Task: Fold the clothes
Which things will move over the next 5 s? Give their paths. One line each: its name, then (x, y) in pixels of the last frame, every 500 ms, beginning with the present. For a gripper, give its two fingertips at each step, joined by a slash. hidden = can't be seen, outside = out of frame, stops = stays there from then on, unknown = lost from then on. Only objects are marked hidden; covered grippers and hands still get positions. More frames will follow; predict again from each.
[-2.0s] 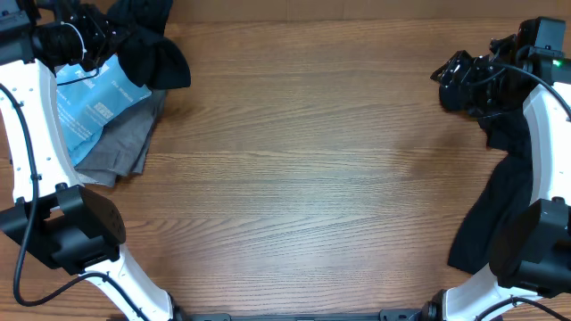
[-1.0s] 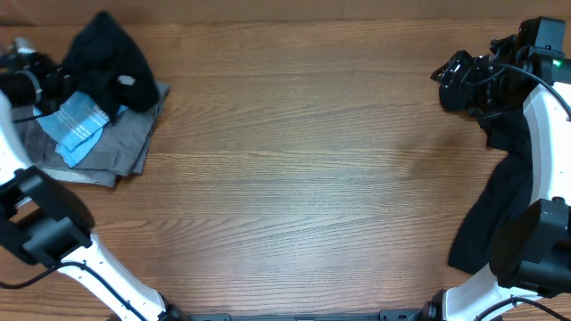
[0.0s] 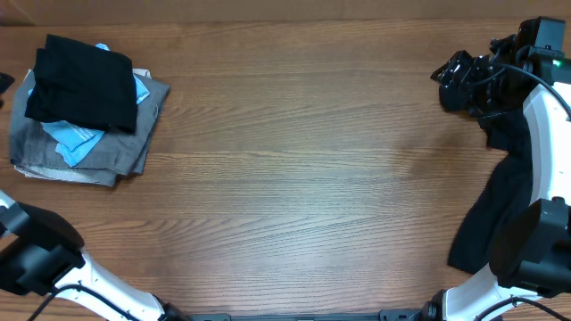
robot's left gripper: (2, 100)/(11, 80) (69, 69)/(69, 69) (67, 118)/(67, 118) (51, 144)/(51, 144) (3, 89)/(3, 89) (65, 77)/(65, 77) (51, 118)/(51, 118) (26, 92)/(28, 89) (71, 53)/(106, 23) (97, 51)/(134, 25) (96, 52)/(134, 25)

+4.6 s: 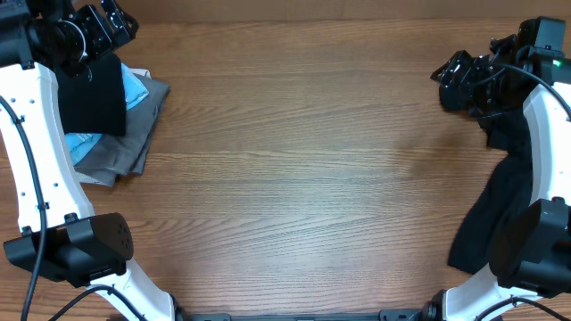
robot's right gripper: (430, 80)/(462, 106) (430, 80)/(462, 106) (429, 80)/(460, 105) (411, 70)/(453, 83) (461, 171)/(518, 151) (480, 308)/(544, 275) (446, 267)/(503, 241) (410, 190)/(459, 169) (406, 178)/(447, 173) (409, 180)/(449, 182) (409, 180)/(450, 182)

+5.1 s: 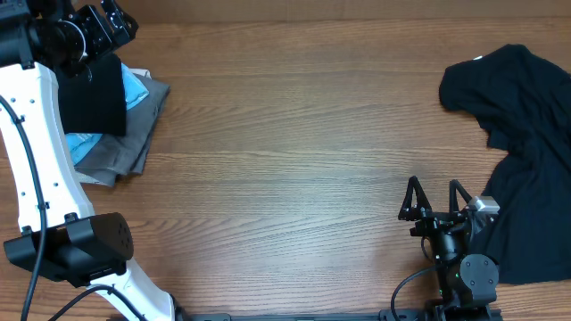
robot's left gripper: (96, 52)/(134, 25) (96, 52)/(134, 25) (83, 41)/(127, 14) outside/(90, 117) (62, 257)/(145, 277) (124, 215)/(184, 220) (155, 174)/(203, 181) (157, 187)/(201, 186) stops

